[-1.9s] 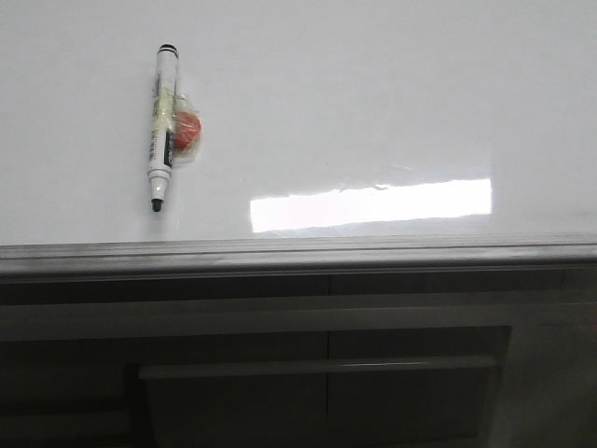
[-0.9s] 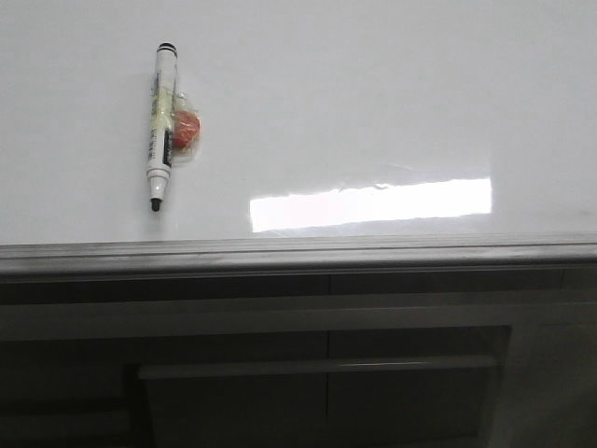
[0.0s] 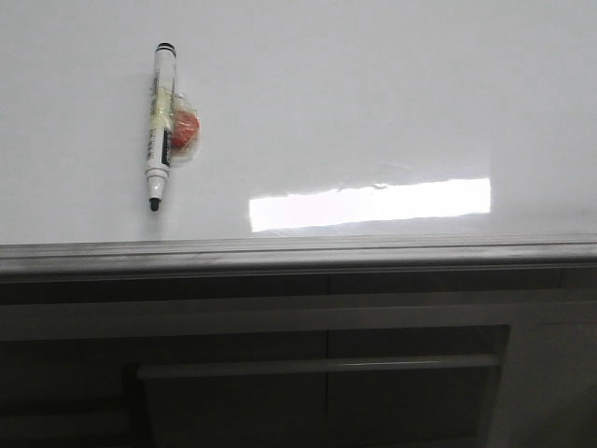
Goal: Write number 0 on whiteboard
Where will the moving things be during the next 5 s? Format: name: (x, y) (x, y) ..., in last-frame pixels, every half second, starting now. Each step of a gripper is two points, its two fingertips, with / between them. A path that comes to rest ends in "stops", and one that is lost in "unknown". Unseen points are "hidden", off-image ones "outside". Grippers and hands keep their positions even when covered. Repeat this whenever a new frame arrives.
white marker with taped red magnet: (162, 126) (162, 126) (162, 126) (162, 126) (162, 126) (162, 126) (162, 126) (170, 124) (229, 93) (283, 16) (295, 0)
left gripper: outside outside outside outside (20, 118)/(90, 94) (70, 133)/(166, 108) (125, 184)/(218, 166) (156, 183)/(197, 176) (189, 152)/(224, 162) (226, 91)/(257, 105) (234, 79)/(265, 93)

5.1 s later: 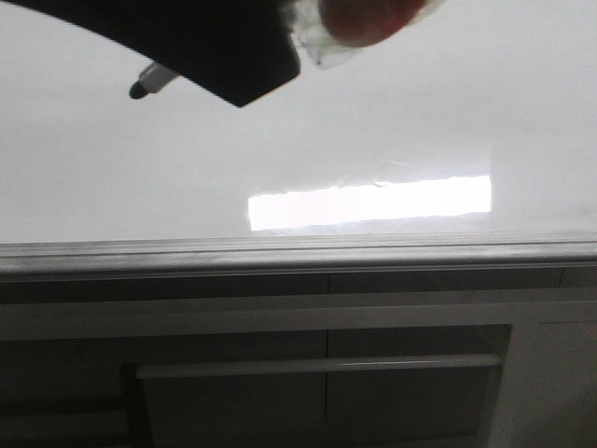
white marker with taped red magnet: (295, 0) (285, 5) (297, 0) (286, 0) (291, 0) (288, 0) (274, 0) (270, 0) (309, 0) (378, 0) hidden
left gripper: (234, 79)/(265, 93) (226, 89)/(257, 103) (238, 68)/(269, 82) (227, 21)/(259, 32) (229, 8)/(262, 19) (226, 10)/(259, 22) (215, 36)/(246, 49) (189, 31)/(237, 62) (159, 0)/(233, 56) outside outside

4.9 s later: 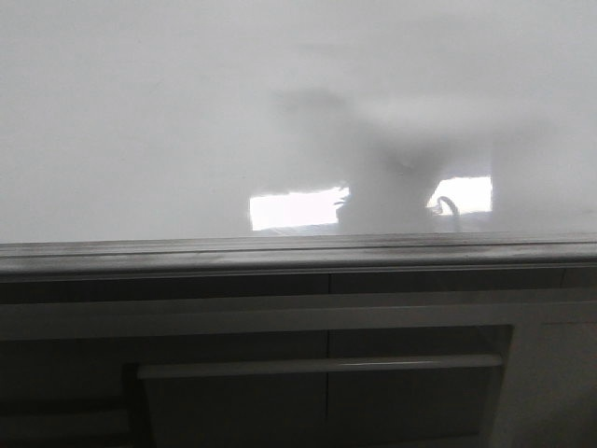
white marker with taped red magnet: hidden (388, 0) (372, 45) (351, 83) (365, 120) (440, 125) (481, 104) (470, 43) (428, 4) (384, 46) (378, 114)
right gripper: outside outside (358, 41)/(371, 35) (335, 79)/(350, 72) (349, 116)/(365, 109) (422, 124)/(439, 115) (464, 103)/(480, 96) (460, 41)/(474, 38) (421, 2)/(433, 0) (372, 47)/(384, 38) (360, 117)/(373, 101)

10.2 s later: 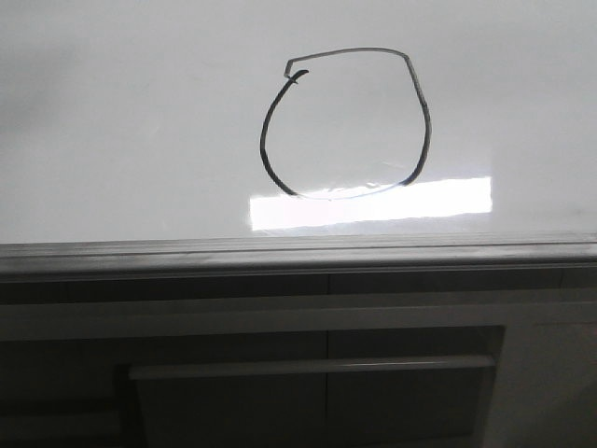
left gripper: outside (93, 84)/(119, 91) (84, 69)/(126, 79) (70, 43)/(137, 59) (61, 28)/(144, 47) outside outside outside outside outside outside

